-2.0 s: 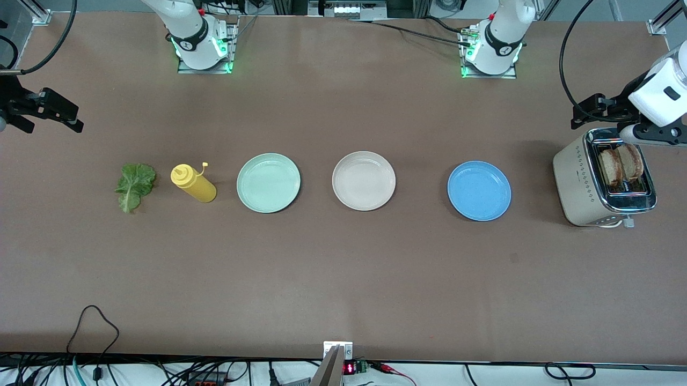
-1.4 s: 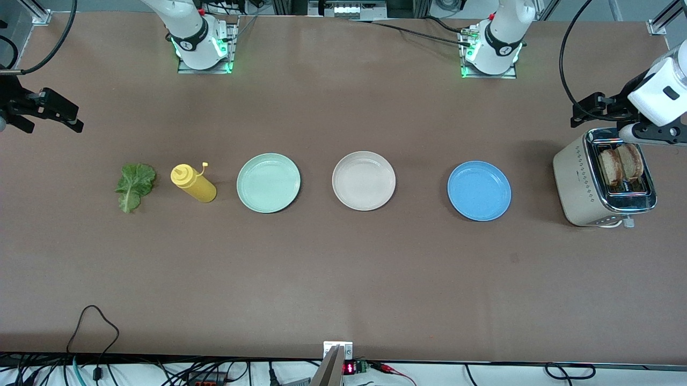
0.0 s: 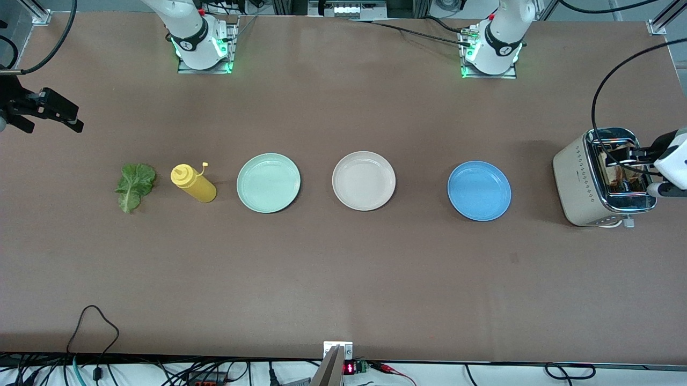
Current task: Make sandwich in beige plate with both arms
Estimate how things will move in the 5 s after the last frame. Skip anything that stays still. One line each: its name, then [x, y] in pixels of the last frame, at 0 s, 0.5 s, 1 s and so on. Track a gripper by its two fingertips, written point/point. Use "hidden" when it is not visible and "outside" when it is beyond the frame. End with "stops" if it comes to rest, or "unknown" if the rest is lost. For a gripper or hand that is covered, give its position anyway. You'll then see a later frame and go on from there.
bread slice: [611, 167] [611, 167] [611, 167] [612, 167] [617, 165] [635, 148] [607, 130] [511, 139] [442, 161] [401, 169] [374, 177]
robot's left gripper: [608, 163]/[648, 164] [597, 166]/[633, 166] [599, 164]/[624, 164] [608, 161]/[612, 161] [613, 159]/[616, 159] [646, 133]/[650, 133] [623, 111]/[626, 111] [519, 127]/[522, 127] [452, 154]/[453, 154] [413, 162]/[414, 162] [391, 167]/[391, 167]

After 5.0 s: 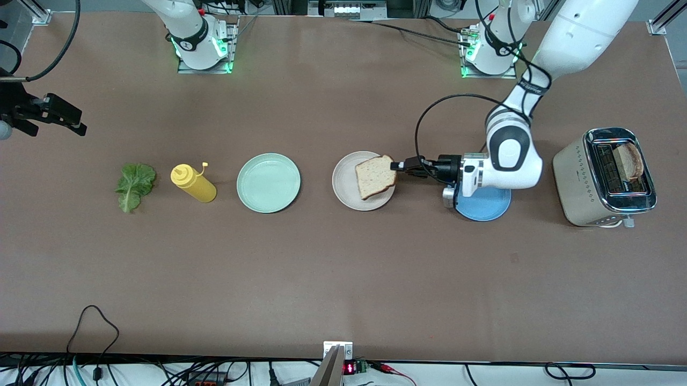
bread slice: [375, 177] [364, 175] [358, 175] [357, 175] [363, 179] stops
robot's left gripper: [392, 167]/[392, 167] [379, 166]/[379, 166] [373, 164]/[373, 165] [370, 165]/[371, 166] [376, 167]/[380, 176] [395, 164]/[405, 174] [423, 169]/[447, 177] [459, 176]/[489, 186] [519, 166]/[557, 175] [567, 140]/[611, 150] [586, 128]/[631, 135]
robot's right gripper: [37, 132]/[82, 132] [43, 128]/[87, 127] [51, 132]/[94, 131] [57, 132]/[99, 130] [76, 142]/[112, 128] [89, 160]/[115, 135] [112, 171]/[125, 141] [146, 184]/[153, 154] [163, 190]/[171, 161] [177, 198]/[185, 170] [190, 201]/[198, 173]

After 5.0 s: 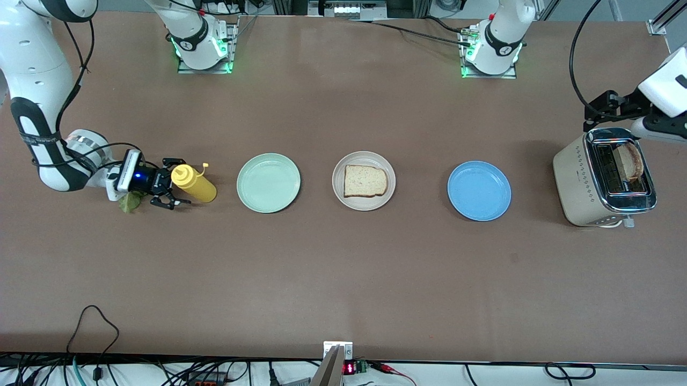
yellow mustard bottle: [194, 183] [199, 183] [198, 186] [197, 189] [200, 199] [231, 199] [255, 194] [285, 185] [311, 178] [318, 172] [319, 172]
robot's left gripper: [586, 128]/[631, 136] [584, 121]/[628, 128] [569, 115]/[612, 124] [565, 118]/[606, 127] [561, 121]/[602, 130] [558, 122]/[598, 131] stops
robot's right gripper: [190, 201]/[197, 173] [200, 201]/[207, 174] [207, 197]/[211, 178] [209, 197]/[212, 184] [213, 212]/[215, 198] [232, 214]/[235, 199] [259, 206]/[261, 194] [290, 196]/[292, 184] [312, 192]/[312, 181] [315, 186]/[313, 176] [315, 186]/[314, 176]

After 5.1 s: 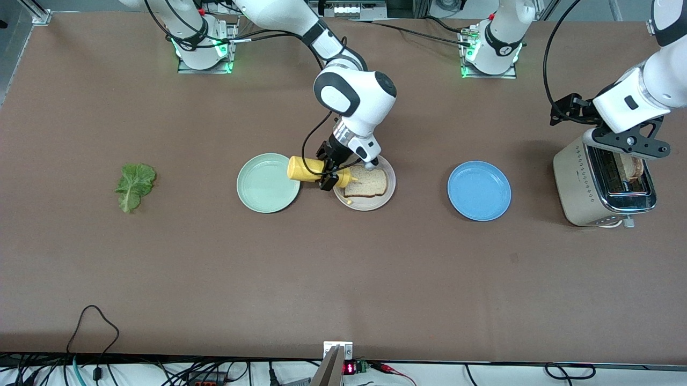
yellow mustard bottle: [319, 172] [307, 181] [275, 191] [241, 201] [212, 198] [195, 187] [192, 178] [194, 173] stops
robot's right gripper: [315, 187]/[314, 178] [306, 196]/[308, 185] [274, 205]/[278, 191] [238, 211]/[242, 196] [216, 211]/[218, 196] [208, 199]/[210, 185] [206, 182]/[208, 170] [208, 177]/[210, 165] [207, 177]/[210, 165] [205, 180]/[208, 161] [194, 183]/[200, 158]

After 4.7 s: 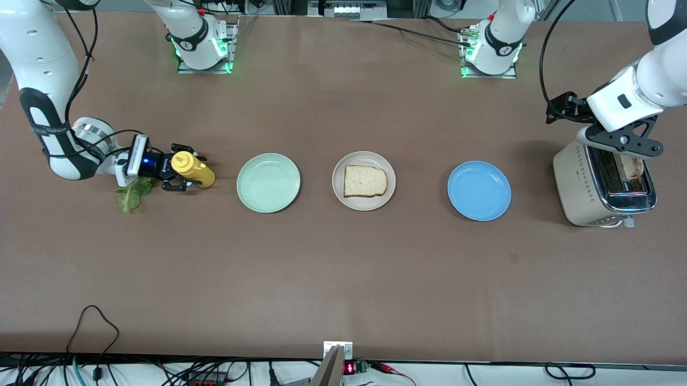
robot's right gripper: [201, 181]/[206, 160] [188, 182]/[194, 155] [167, 177]/[173, 150] [131, 175]/[137, 145] [99, 172]/[109, 142] [78, 162]/[100, 139] [71, 166]/[102, 157] [89, 194]/[119, 189] [103, 198]/[129, 194] [113, 201]/[127, 198] [121, 200]/[122, 200]

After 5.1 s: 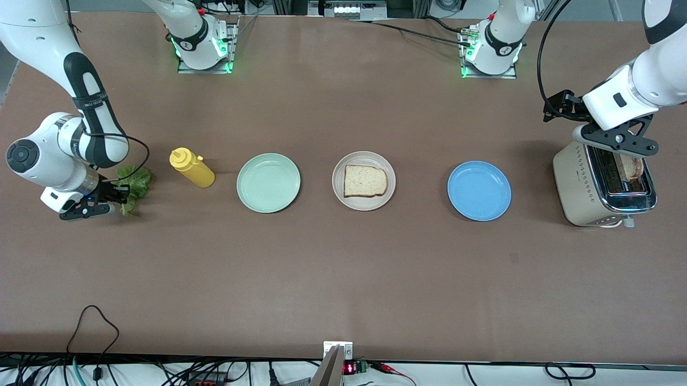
green lettuce leaf: [132, 188] [123, 183] [112, 173] [161, 167] [230, 161] [288, 166] [340, 172] [351, 178] [357, 182] stops
robot's right gripper: [121, 201]/[122, 201] [111, 198]/[112, 197] [105, 187]/[106, 186] [147, 184]/[148, 183] [230, 163]/[230, 162] [315, 166]/[315, 165] [351, 174]/[351, 174] [363, 180]/[363, 179] [368, 183]/[369, 182] [363, 188]/[372, 172] [312, 201]/[333, 175]

